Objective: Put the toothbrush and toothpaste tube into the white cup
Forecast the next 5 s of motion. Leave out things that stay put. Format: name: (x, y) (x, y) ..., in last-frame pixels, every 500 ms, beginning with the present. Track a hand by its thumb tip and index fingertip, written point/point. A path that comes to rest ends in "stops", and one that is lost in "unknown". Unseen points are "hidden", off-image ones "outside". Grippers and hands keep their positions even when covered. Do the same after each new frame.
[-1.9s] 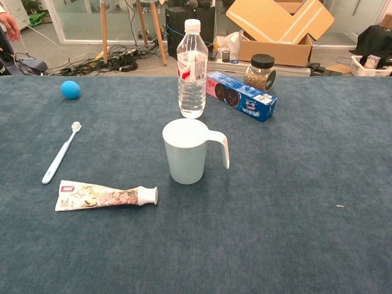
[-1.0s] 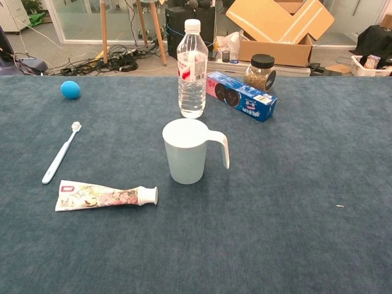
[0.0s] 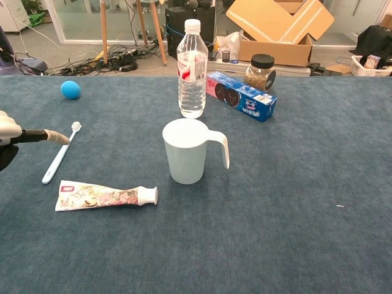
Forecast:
five-fingered robot hand: (16, 148)/(68, 142) (25, 166)/(72, 160) (25, 173)/(69, 169) (13, 171)/(55, 170) (0, 168)/(39, 169) (0, 159)/(33, 155) (8, 152)/(33, 140) (25, 149)/(39, 132) (34, 152)/(41, 139) (39, 156)/(44, 143) (42, 160)/(44, 148)

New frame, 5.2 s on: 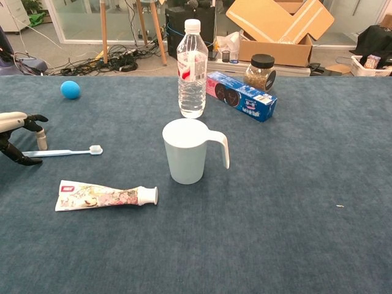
light blue toothbrush: (59, 153) (58, 153) (57, 153) (56, 151) (53, 141) (47, 121) (39, 85) (66, 71) (114, 87) (139, 97) (149, 99)
five-fingered robot hand: (42, 161)/(43, 149) (42, 161)/(39, 152) (40, 160)/(37, 152) (37, 158)/(35, 151) (34, 145)/(33, 138) (27, 123)/(27, 115) (12, 85)/(12, 74) (42, 68)/(44, 57) (92, 82)/(96, 70) (120, 90)/(124, 78) (131, 90)/(135, 78)

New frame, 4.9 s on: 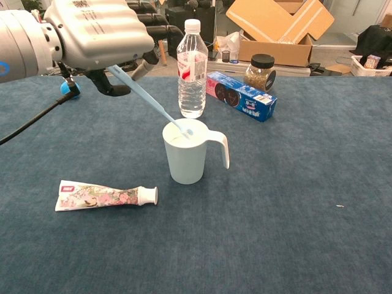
light blue toothbrush: (147, 98) (158, 101) (181, 147) stops
five-fingered robot hand: (129, 90)/(134, 78) (138, 88)/(143, 77) (154, 80)/(192, 64) (93, 99)/(150, 44) (7, 125)/(53, 67) (18, 156)/(42, 118) (57, 178)/(72, 148) (78, 190)/(94, 157) (89, 199)/(104, 163) (98, 203)/(107, 174) (104, 205)/(110, 178)

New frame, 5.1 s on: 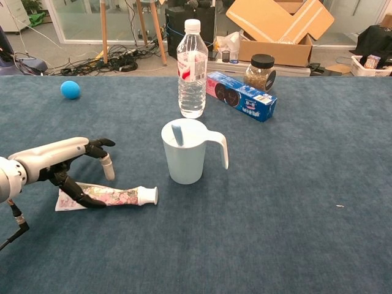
floral toothpaste tube: (104, 196) (104, 196) (86, 195) (60, 193) (50, 187) (48, 190) (48, 190) (48, 190) (48, 188) (26, 157) (5, 97)
five-fingered robot hand: (105, 205)/(111, 179) (106, 205)/(106, 183) (93, 203)/(86, 184) (72, 200)/(62, 181) (50, 198)/(60, 172) (70, 194)/(82, 162) (76, 190)/(77, 167) (76, 193)/(70, 172) (74, 183)/(68, 170) (37, 152)/(30, 138) (6, 78)/(2, 65)

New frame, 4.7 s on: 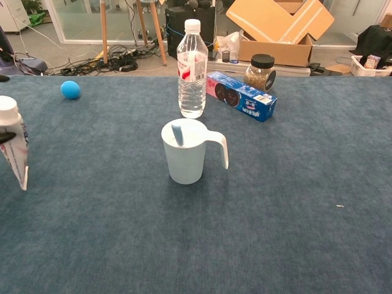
light blue toothbrush: (181, 148) (181, 148) (181, 148) (181, 148) (181, 147) (181, 147) (181, 147) (179, 147) (177, 147) (174, 149) (174, 150)
floral toothpaste tube: (12, 138) (0, 69) (80, 39) (152, 33) (182, 55) (198, 73) (200, 87) (195, 101) (191, 114) (188, 127) (191, 134)
five-fingered robot hand: (15, 135)/(6, 120) (0, 40)/(0, 28) (81, 14)/(79, 10) (158, 10)/(153, 0) (189, 46)/(180, 30) (206, 67)/(195, 49) (207, 80)/(196, 62) (201, 94)/(191, 74) (196, 108)/(187, 88) (191, 123)/(184, 103) (195, 131)/(185, 110)

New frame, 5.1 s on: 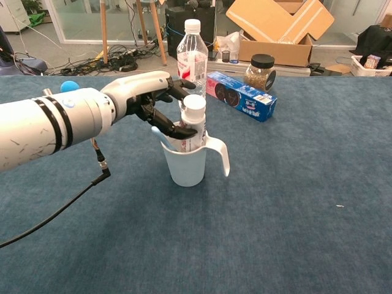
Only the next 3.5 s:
five-fingered robot hand: (196, 132)/(186, 111) (194, 120)/(189, 104) (192, 117)/(190, 101) (190, 112)/(194, 94) (188, 110)/(198, 86) (187, 107)/(202, 77) (151, 94)/(175, 58) (39, 93)/(72, 53)

